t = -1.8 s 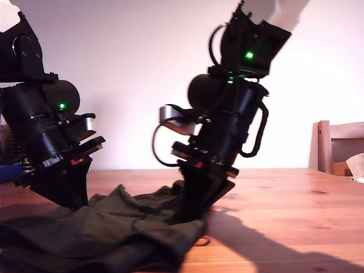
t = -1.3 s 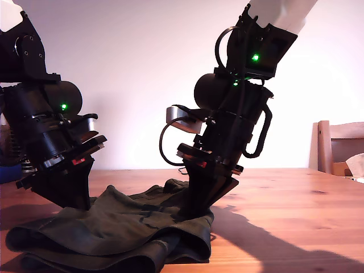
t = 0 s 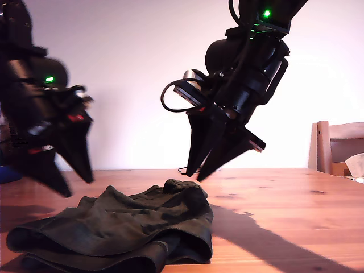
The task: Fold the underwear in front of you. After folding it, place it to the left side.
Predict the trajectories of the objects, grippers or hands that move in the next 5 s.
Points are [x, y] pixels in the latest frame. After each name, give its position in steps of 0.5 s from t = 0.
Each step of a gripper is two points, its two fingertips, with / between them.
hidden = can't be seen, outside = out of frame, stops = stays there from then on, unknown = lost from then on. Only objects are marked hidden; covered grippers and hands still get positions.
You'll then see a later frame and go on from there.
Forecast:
dark olive underwear: [117, 229] [117, 229] [117, 229] [117, 229] [117, 229] [117, 229] [117, 229] [116, 229] [114, 229] [111, 231] [102, 235]
robot's left gripper: [71, 195]/[91, 181] [75, 187]/[94, 168] [64, 165]/[80, 148] [27, 200]/[48, 179] [15, 211]/[40, 185] [24, 227]/[50, 200] [31, 251]/[59, 225] [50, 251]/[77, 226] [56, 253]/[83, 228] [64, 255]/[74, 248] [56, 257]/[58, 256]
robot's right gripper: [189, 175]/[196, 180] [184, 172]/[201, 181] [198, 141]/[216, 150] [218, 186]/[238, 198] [212, 183]/[240, 204] [206, 201]/[235, 222] [204, 199]/[233, 222] [181, 221]/[210, 247] [166, 225]/[191, 249] [167, 247]/[174, 254] [170, 255]/[173, 258]

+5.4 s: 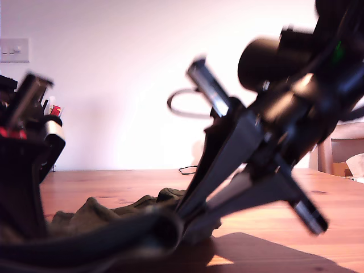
dark olive underwear: [102, 237] [108, 224] [119, 205] [122, 207] [124, 210] [126, 213] [112, 213] stops
robot's left gripper: [38, 250]/[40, 248] [53, 203]/[54, 200] [62, 188]/[63, 186] [75, 193]/[76, 191] [73, 202]/[75, 201] [74, 204]/[75, 203] [69, 202]/[71, 200] [67, 212]/[78, 203] [55, 215]/[85, 191] [44, 199]/[74, 178] [61, 179]/[79, 167]
robot's right gripper: [173, 224]/[176, 228] [177, 201]/[180, 205] [178, 166]/[180, 169] [183, 167]/[185, 170] [178, 193]/[180, 195] [180, 187]/[182, 188] [165, 172]/[176, 184] [150, 166]/[161, 180] [146, 163]/[156, 177] [143, 160]/[153, 175] [142, 160]/[152, 175]

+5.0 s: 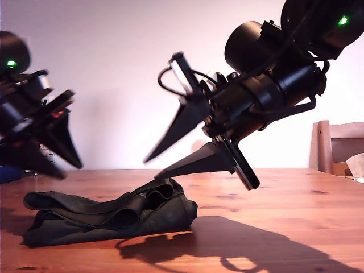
dark olive underwear: [111, 214] [111, 215] [111, 218] [130, 226] [150, 234] [160, 234] stops
robot's left gripper: [63, 178]/[80, 167] [86, 200]/[86, 199] [79, 217]/[79, 217] [85, 231]/[85, 231] [166, 231]/[166, 230] [159, 222]/[159, 222] [127, 229]/[128, 229] [114, 228]/[114, 227] [113, 228]/[113, 228] [113, 228]/[113, 228] [110, 228]/[110, 228]
robot's right gripper: [143, 161]/[153, 175] [144, 170]/[144, 170] [152, 216]/[153, 216] [179, 210]/[180, 210] [178, 201]/[178, 201] [191, 204]/[197, 209] [191, 184]/[201, 194] [208, 202]/[217, 210] [216, 209]/[217, 210] [204, 210]/[205, 210] [176, 201]/[177, 202]

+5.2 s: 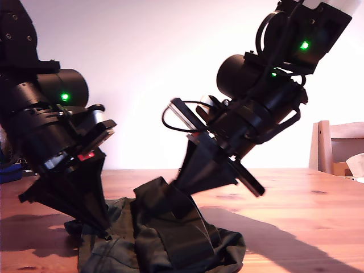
robot's left gripper: [105, 226]/[106, 226] [107, 223]/[108, 223] [72, 186]/[73, 186] [62, 185]/[63, 184] [63, 183]/[63, 183] [63, 183]/[63, 183] [63, 183]/[63, 183] [63, 183]/[63, 183] [58, 182]/[58, 182] [67, 173]/[68, 173] [94, 151]/[94, 151]
robot's right gripper: [165, 198]/[166, 198] [129, 190]/[130, 191] [105, 180]/[106, 181] [74, 169]/[75, 170] [109, 143]/[110, 144] [192, 199]/[193, 199] [194, 228]/[195, 228] [161, 234]/[162, 234] [119, 232]/[120, 232] [87, 230]/[88, 230] [149, 187]/[150, 187]

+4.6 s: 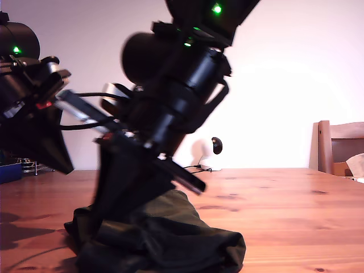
dark olive underwear: [152, 234] [152, 234] [152, 234] [147, 233] [118, 226] [88, 220] [31, 213] [1, 212] stops
robot's left gripper: [71, 170]/[71, 170] [99, 148]/[100, 148] [121, 142]/[121, 142] [134, 179]/[134, 179] [134, 236]/[134, 236] [95, 229]/[96, 229] outside outside outside [67, 117]/[68, 117] [47, 85]/[47, 85]
robot's right gripper: [94, 228]/[95, 229] [158, 173]/[159, 173] [185, 145]/[186, 145] [199, 147]/[200, 147] [194, 138]/[195, 138] [194, 138]/[195, 138] [209, 136]/[210, 136] [205, 124]/[205, 124] [195, 114]/[196, 115] [214, 124]/[215, 124] [274, 79]/[275, 79]

